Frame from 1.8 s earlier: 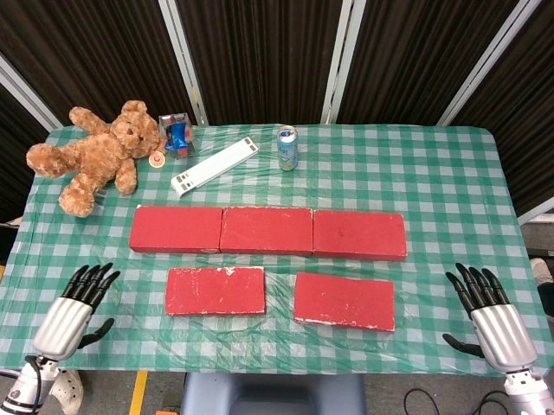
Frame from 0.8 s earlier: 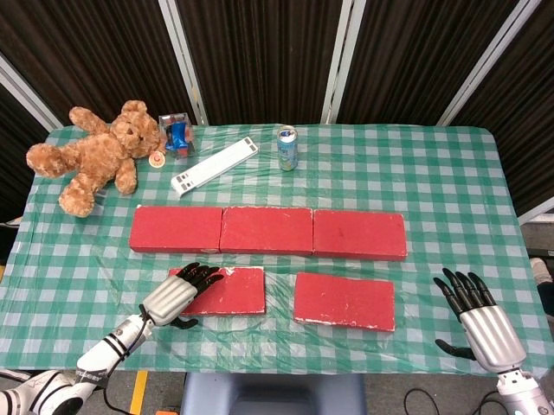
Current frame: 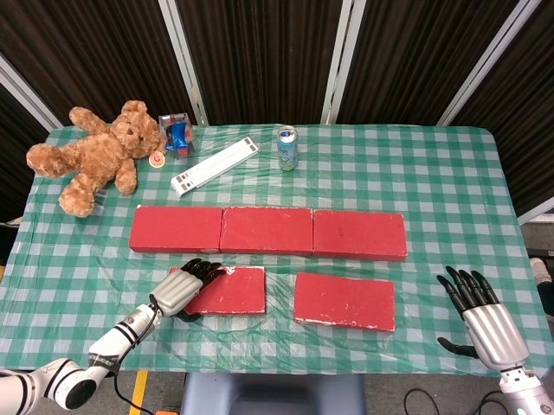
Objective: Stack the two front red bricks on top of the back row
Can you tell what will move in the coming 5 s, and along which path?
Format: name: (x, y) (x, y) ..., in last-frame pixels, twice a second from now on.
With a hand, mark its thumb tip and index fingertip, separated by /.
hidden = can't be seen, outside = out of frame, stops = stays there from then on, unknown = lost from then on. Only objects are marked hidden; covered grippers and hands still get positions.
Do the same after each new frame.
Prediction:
red brick: (216, 290) (215, 289) (213, 287) (216, 268) (221, 235) (224, 220) (226, 225) (223, 226) (221, 225) stops
left robot hand: (200, 316)/(225, 271) (197, 313)/(222, 268) (195, 313)/(219, 265) (196, 293)/(221, 245) (199, 260)/(226, 214) (205, 243)/(230, 197) (206, 246)/(233, 202) (204, 246)/(231, 203) (202, 246)/(228, 202) stops
right robot hand: (439, 339)/(437, 277) (437, 339)/(437, 277) (437, 340)/(436, 278) (438, 338)/(438, 277) (440, 336)/(440, 275) (444, 331)/(448, 270) stops

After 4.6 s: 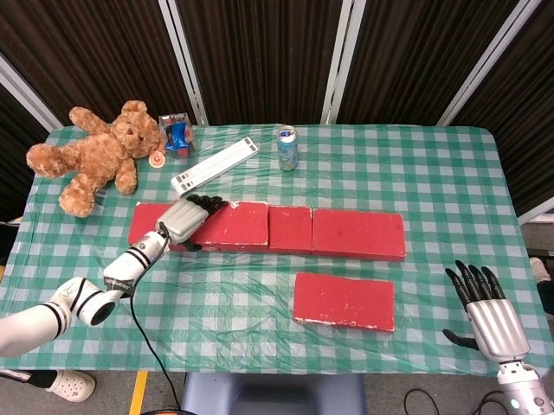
red brick: (344, 302) (344, 302) (344, 302) (344, 302) (344, 302) (344, 302) (344, 302) (344, 302) (344, 300) (339, 278) (331, 228)
left robot hand: (202, 247)/(228, 203) (199, 246)/(225, 202) (198, 248)/(224, 205) (198, 245)/(223, 201) (197, 247)/(222, 202) (181, 261)/(203, 215) (119, 312)/(131, 263) (117, 317)/(126, 269) (117, 316)/(126, 268) (115, 315)/(124, 267) (112, 311)/(120, 263)
right robot hand: (443, 331)/(446, 270) (443, 331)/(446, 270) (444, 331)/(447, 270) (445, 331)/(448, 270) (441, 334)/(443, 272) (427, 337)/(427, 276) (378, 341)/(371, 280) (354, 331)/(348, 274) (353, 329)/(348, 274) (350, 306)/(343, 253) (346, 255)/(335, 200)

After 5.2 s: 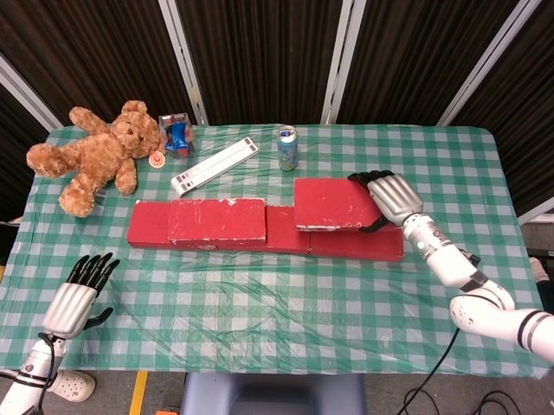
red brick: (345, 204) (332, 216) (323, 219) (315, 221) stops
right robot hand: (359, 229)/(348, 177) (344, 239)/(333, 191) (333, 241)/(323, 194) (326, 243)/(316, 196) (323, 244)/(314, 197) (322, 245)/(313, 198) (328, 246)/(317, 193) (338, 241)/(329, 188) (373, 230)/(369, 199) (373, 235)/(371, 214) (363, 239)/(361, 218)

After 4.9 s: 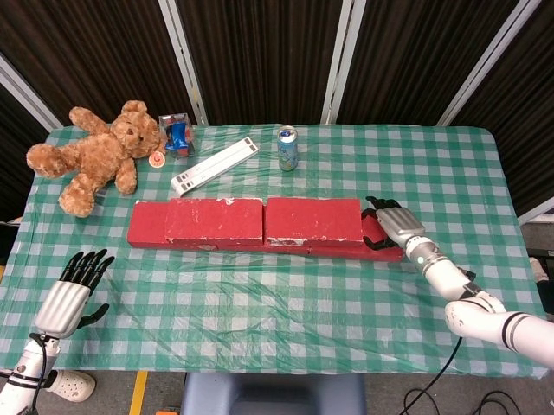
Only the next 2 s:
left robot hand: (107, 305)/(113, 258) (107, 306)/(113, 258) (106, 307)/(112, 258) (99, 306)/(104, 258) (90, 305)/(93, 258)
right robot hand: (364, 238)/(362, 217) (359, 242)/(357, 220) (364, 242)/(362, 215) (392, 262)/(395, 220) (430, 292)/(441, 233)

